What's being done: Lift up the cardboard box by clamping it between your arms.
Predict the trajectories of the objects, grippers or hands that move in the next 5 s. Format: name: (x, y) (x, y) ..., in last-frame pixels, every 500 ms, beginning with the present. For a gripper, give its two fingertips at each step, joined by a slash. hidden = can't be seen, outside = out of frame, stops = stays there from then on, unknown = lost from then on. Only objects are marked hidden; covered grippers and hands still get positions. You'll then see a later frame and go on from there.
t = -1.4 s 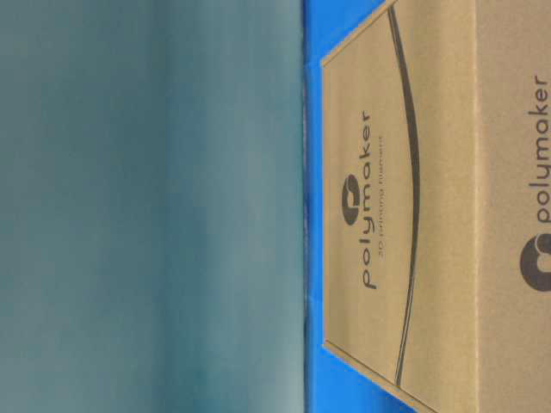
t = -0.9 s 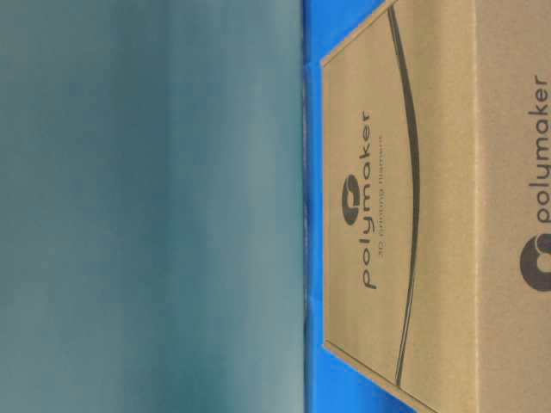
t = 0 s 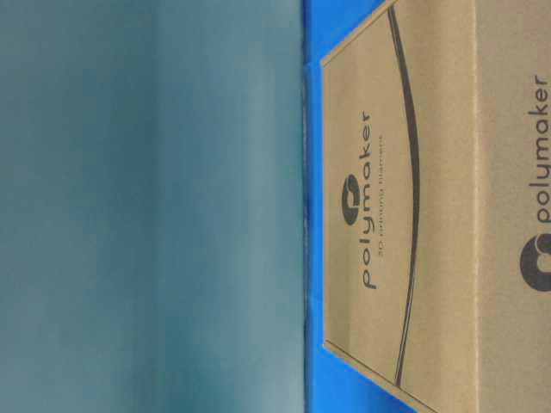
brown cardboard box: (448, 206) (448, 206) (448, 204) (444, 202) (434, 204) (257, 204) (40, 203) (4, 192) (26, 194) (191, 197) (342, 198)
left gripper: outside outside (396, 388)/(422, 405) (383, 375)/(409, 397) (369, 379)/(394, 403) outside outside outside outside (224, 373)/(234, 404) (279, 370)/(302, 399)
right gripper: outside outside outside (395, 23)/(421, 1) (385, 30)/(409, 5) outside outside outside outside (215, 12)/(232, 0) (282, 11)/(304, 0)

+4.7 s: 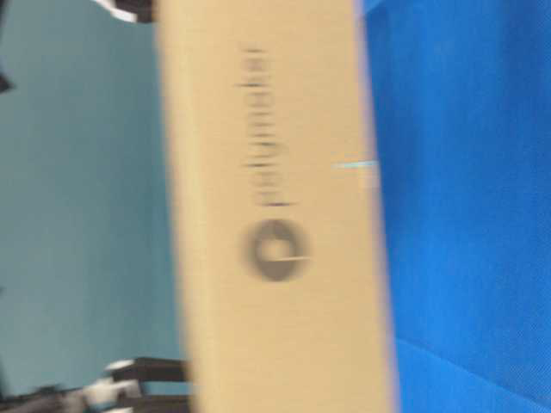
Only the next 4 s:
brown cardboard box: (277, 198) (391, 198) (428, 201) (445, 206) stops
left gripper: (224, 373)/(234, 404) (320, 368)/(353, 394) (363, 371)/(398, 396) (392, 378)/(421, 401) (392, 383)/(419, 407) outside outside outside outside
right gripper: (215, 12)/(232, 0) (332, 11)/(357, 0) (376, 17)/(402, 0) (401, 26)/(425, 0) (405, 20)/(429, 0) outside outside outside outside

